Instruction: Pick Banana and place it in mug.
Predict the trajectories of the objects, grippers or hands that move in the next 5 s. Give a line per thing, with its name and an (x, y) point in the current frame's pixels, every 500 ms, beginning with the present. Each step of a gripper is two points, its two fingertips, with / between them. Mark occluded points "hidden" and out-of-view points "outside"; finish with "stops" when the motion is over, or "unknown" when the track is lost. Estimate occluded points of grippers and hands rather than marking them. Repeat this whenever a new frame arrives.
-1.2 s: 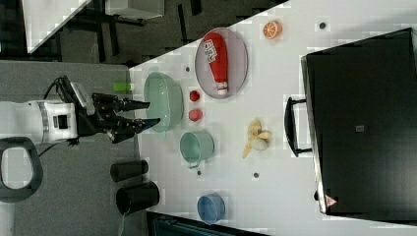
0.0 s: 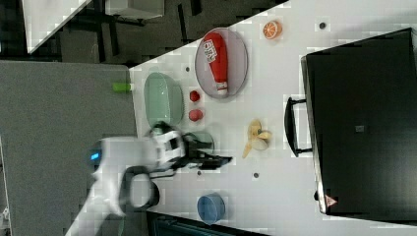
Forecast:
peeled toy banana: (257, 138) (257, 138) (254, 139) (249, 140) (244, 142) (212, 147) (176, 154) (162, 158) (178, 161) (187, 153) (194, 147)
black robot gripper: (232, 158)/(213, 145) (248, 147)/(242, 143) (251, 145)/(248, 143) (249, 147)/(246, 144) (246, 148)/(243, 146) (215, 154)/(212, 151) (179, 160)/(175, 158) (165, 165)/(161, 162) (179, 168)/(173, 164) (185, 162)/(176, 155) (188, 157)/(177, 146)

